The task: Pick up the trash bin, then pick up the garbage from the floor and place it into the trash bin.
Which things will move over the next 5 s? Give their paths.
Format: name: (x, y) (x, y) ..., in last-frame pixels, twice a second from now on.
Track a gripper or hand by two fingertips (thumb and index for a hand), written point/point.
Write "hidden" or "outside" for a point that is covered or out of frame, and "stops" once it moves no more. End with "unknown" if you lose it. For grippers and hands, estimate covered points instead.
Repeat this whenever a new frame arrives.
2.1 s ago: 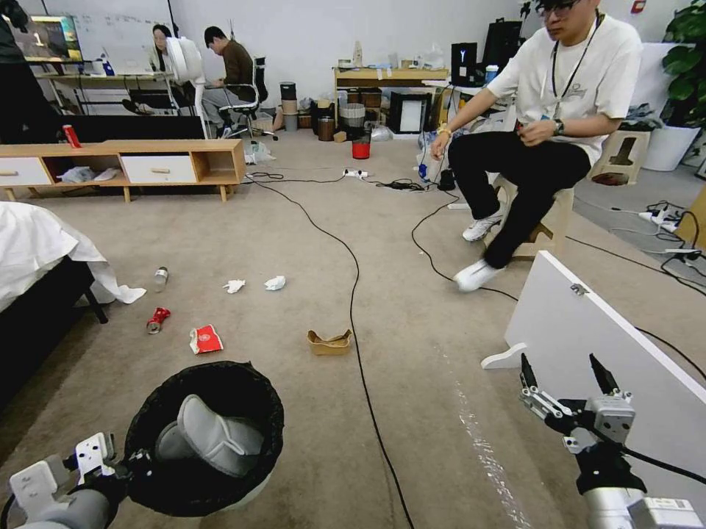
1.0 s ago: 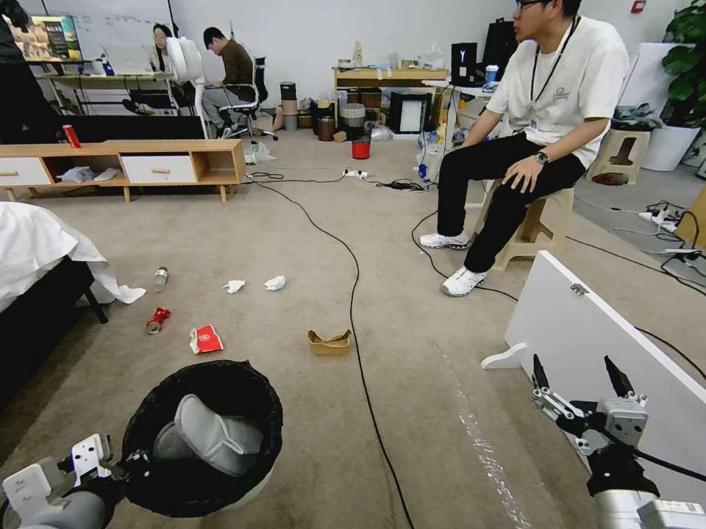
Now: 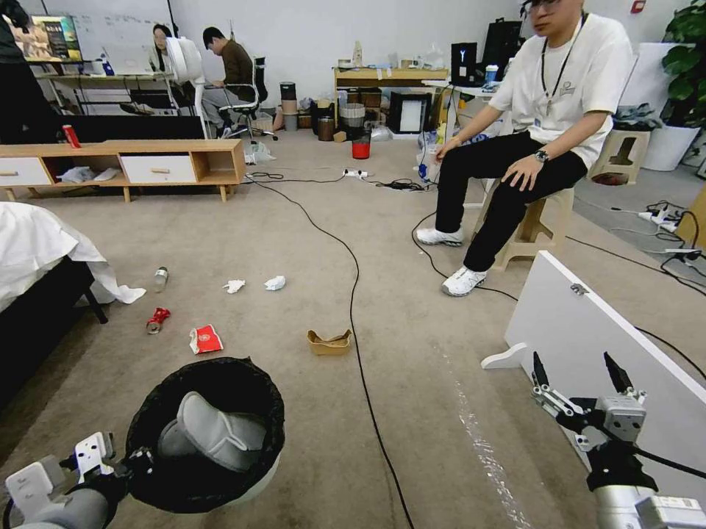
brown paper tray: (330, 343) (356, 343) (382, 344) (396, 345) (396, 345) (399, 345) (412, 348) (424, 351) (426, 358) (435, 385) (442, 417)
flattened red paper cup: (206, 339) (235, 332) (264, 324) (279, 322) (279, 322) (282, 321) (295, 319) (307, 320) (307, 325) (304, 345) (300, 370)
long black cable: (354, 289) (383, 287) (411, 284) (502, 281) (491, 262) (549, 235) (566, 232) (647, 199) (644, 204) (674, 216) (702, 226)
hand on the left: (446, 152)/(437, 160) (433, 198)/(425, 204) (420, 245)/(414, 249) (493, 195)/(484, 201) (535, 158)/(526, 164) (554, 155)/(546, 161) (579, 156)/(571, 162) (595, 158)/(586, 165) (598, 162)/(590, 169) (616, 170)/(607, 177) (632, 180)/(623, 187)
hand on the right: (510, 169)/(502, 182) (519, 174)/(515, 188) (528, 179)/(527, 194) (585, 182)/(577, 197) (614, 158)/(604, 168) (581, 150)/(576, 161) (595, 164)/(584, 174) (643, 164)/(640, 176) (652, 178)/(639, 187) (684, 194)/(663, 205) (695, 216)/(693, 227)

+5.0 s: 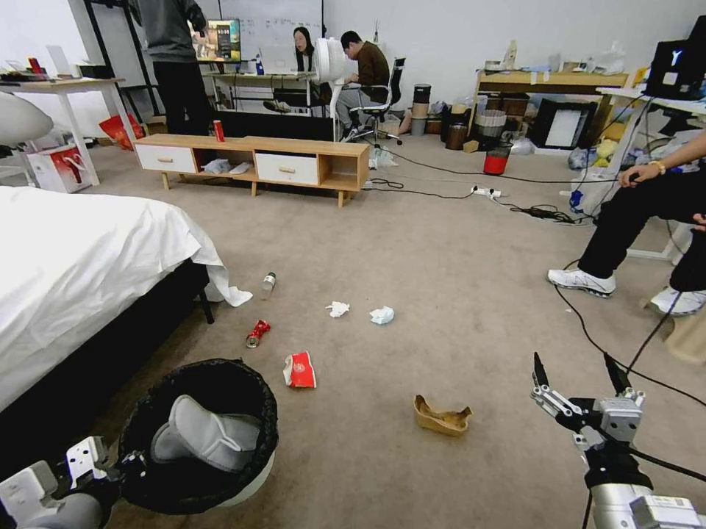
trash bin with black liner: (199, 438) (197, 438) (197, 439) (198, 439) (199, 441) (199, 445) (200, 449) (199, 453) (196, 457) (192, 458) (187, 461)
brown paper tray: (442, 417) (444, 420) (446, 431) (451, 449) stops
flattened red paper cup: (300, 370) (300, 374) (298, 381) (297, 395) stops
grey slippers: (205, 434) (204, 435) (204, 435) (205, 436) (206, 437) (206, 442) (206, 447) (205, 451) (203, 454) (198, 456) (194, 459)
long black cable: (702, 226) (702, 232) (700, 228) (693, 209) stops
hand on the left: (632, 180)/(623, 187) (636, 181)/(627, 189) (641, 184)/(631, 192) (650, 190)/(641, 197) stops
robot's left gripper: (145, 451)/(146, 451) (143, 452)/(144, 451) (143, 453)/(144, 452) (143, 453)/(144, 453) (146, 454)/(147, 453) (148, 458)/(149, 457) (146, 466)/(147, 465) (144, 471)/(145, 470) (142, 476)/(143, 475) (134, 481)/(135, 481) (131, 483)/(132, 482)
robot's right gripper: (608, 361)/(538, 359) (609, 361)/(539, 359) (609, 361)/(539, 360) (608, 361)/(538, 359) (616, 366)/(546, 365) (609, 391)/(547, 400) (582, 417)/(536, 439) (549, 415)/(515, 448) (518, 419)/(490, 455) (487, 424)/(463, 460) (474, 435)/(452, 470)

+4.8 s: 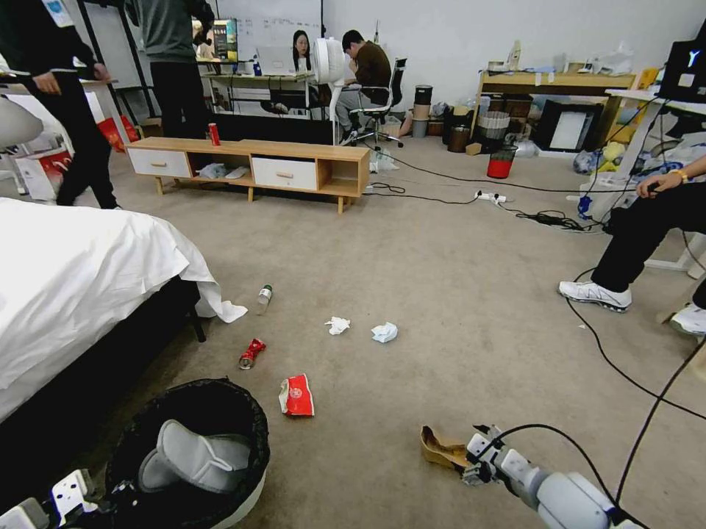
trash bin with black liner: (189, 460) (184, 462) (181, 464) (179, 465) (177, 466) (181, 465) (196, 450) (211, 436) (212, 435) (212, 433) (211, 429)
brown paper tray: (451, 450) (451, 450) (452, 450) (454, 450) (457, 450) (459, 446) (453, 384) (355, 271) (246, 271) (165, 332) (164, 378)
grey slippers: (195, 457) (191, 460) (187, 463) (185, 464) (184, 465) (188, 464) (204, 447) (218, 434) (219, 432) (219, 430) (219, 426)
robot's left gripper: (132, 481)/(133, 480) (130, 485)/(131, 484) (123, 488)/(124, 487) (118, 491)/(119, 490) (119, 491)/(120, 490) (125, 488)/(126, 487) (144, 466)/(145, 466) (156, 448)/(157, 447) (157, 444)/(158, 444) (157, 440)/(158, 439) (156, 437)/(157, 436)
robot's right gripper: (477, 429)/(454, 464) (470, 435)/(448, 469) (461, 436)/(441, 469) (459, 447)/(440, 477) (459, 453)/(451, 466) (459, 453)/(459, 453) (448, 385)/(448, 385) (361, 280)/(361, 280) (245, 277)/(244, 277) (163, 345)/(163, 346) (174, 398)/(174, 399)

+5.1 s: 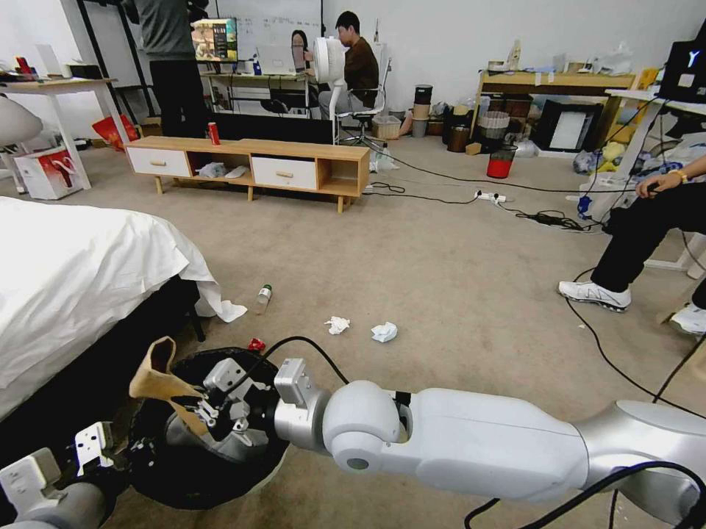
trash bin with black liner: (211, 429) (211, 428) (213, 429) (217, 431) (223, 429) (221, 430) (216, 433) (210, 436) (199, 445) (189, 458) (182, 467)
brown paper tray: (168, 386) (201, 403) (207, 416) (217, 425) (224, 425) (223, 430) (219, 438) (215, 447) (207, 459) (199, 475) (194, 484)
grey slippers: (218, 425) (220, 425) (221, 427) (222, 433) (230, 435) (229, 436) (223, 438) (216, 440) (205, 449) (195, 464) (190, 474)
robot's left gripper: (156, 437)/(157, 436) (158, 436)/(159, 436) (159, 437)/(160, 437) (161, 437)/(163, 437) (163, 438)/(164, 437) (156, 442)/(157, 441) (157, 444)/(157, 444) (154, 446)/(155, 445) (139, 456)/(140, 455) (130, 474)/(131, 474) (121, 485)/(122, 485)
robot's right gripper: (178, 401)/(177, 401) (214, 415)/(214, 415) (215, 432)/(215, 432) (230, 445)/(230, 445) (242, 444)/(239, 449) (257, 404)/(231, 438) (259, 388)/(219, 439) (256, 326)/(208, 371) (390, 231)/(343, 247) (552, 224)/(495, 227) (547, 251)/(490, 254)

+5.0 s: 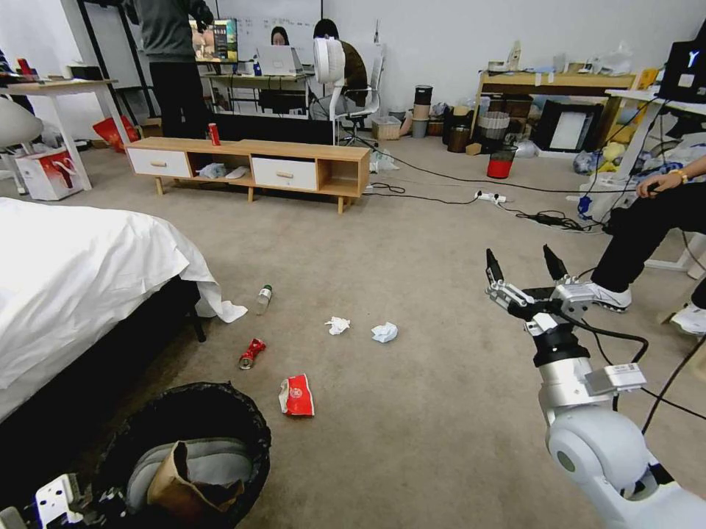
flattened red paper cup: (297, 396) (303, 395) (316, 393) (327, 392) (336, 392) (341, 393) (342, 412) (344, 449) (345, 480) (345, 486) (345, 486)
long black cable: (693, 209) (695, 209) (695, 204) (680, 203) (660, 206) (651, 208) (629, 209) (590, 208) (576, 209) stops
hand on the left: (652, 190)/(643, 198) (666, 193)/(657, 201) (693, 198)/(684, 206) (705, 203)/(702, 208) outside outside outside outside outside outside outside
robot's right gripper: (547, 251)/(490, 254) (542, 261)/(486, 264) (540, 263)/(485, 266) (540, 264)/(485, 268) (540, 266)/(485, 270) (537, 268)/(482, 273) (536, 268)/(481, 274) (535, 270)/(480, 276) (529, 272)/(475, 280) (528, 277)/(474, 284) (486, 349)/(438, 348)

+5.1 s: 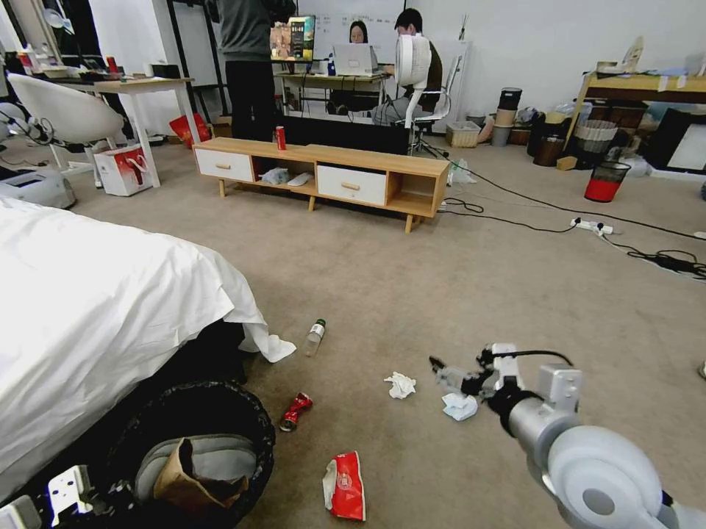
robot's right gripper: (481, 359)/(434, 358) (455, 403)/(410, 397) (453, 427)/(410, 421) (422, 448)/(381, 446) (396, 454)/(356, 454) (371, 465)/(332, 467) (371, 466)/(333, 468) (366, 475)/(329, 479) (364, 479)/(337, 482) (351, 483)/(343, 485) (346, 473)/(346, 473)

